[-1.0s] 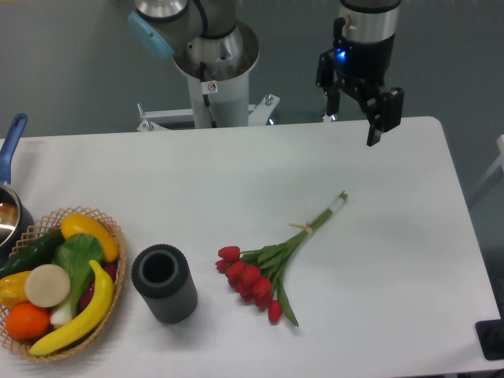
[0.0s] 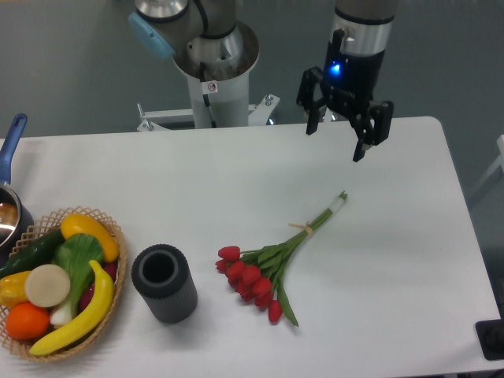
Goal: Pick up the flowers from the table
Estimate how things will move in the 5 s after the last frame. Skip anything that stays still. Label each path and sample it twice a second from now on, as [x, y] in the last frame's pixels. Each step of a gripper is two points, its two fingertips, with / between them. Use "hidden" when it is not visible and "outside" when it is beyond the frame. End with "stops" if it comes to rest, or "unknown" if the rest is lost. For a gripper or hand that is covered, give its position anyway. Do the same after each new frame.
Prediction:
gripper: [354, 159]/[311, 134] [331, 182]/[286, 159] [318, 215]/[276, 191] [311, 234]/[272, 209] [309, 244]/[277, 215] [304, 259]/[273, 231] [299, 259]/[267, 232] [299, 266]/[268, 240] [292, 268]/[261, 241] stops

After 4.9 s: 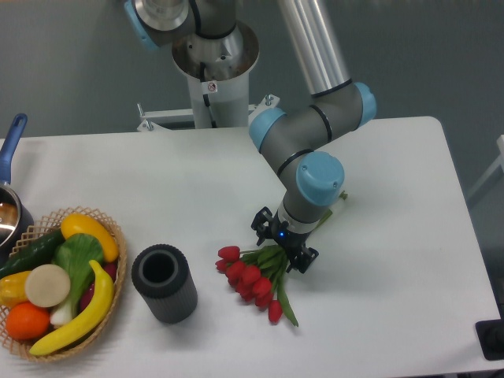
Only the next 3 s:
bouquet of red tulips: [276, 258] [276, 257] [276, 257] [276, 256] [276, 250] [283, 236] [291, 220]
gripper: [290, 268]/[261, 242] [282, 264]/[266, 250] [281, 263]/[270, 253] [283, 262]/[274, 254] [285, 260]/[275, 252] [283, 243]/[269, 234] [304, 228]/[288, 219]

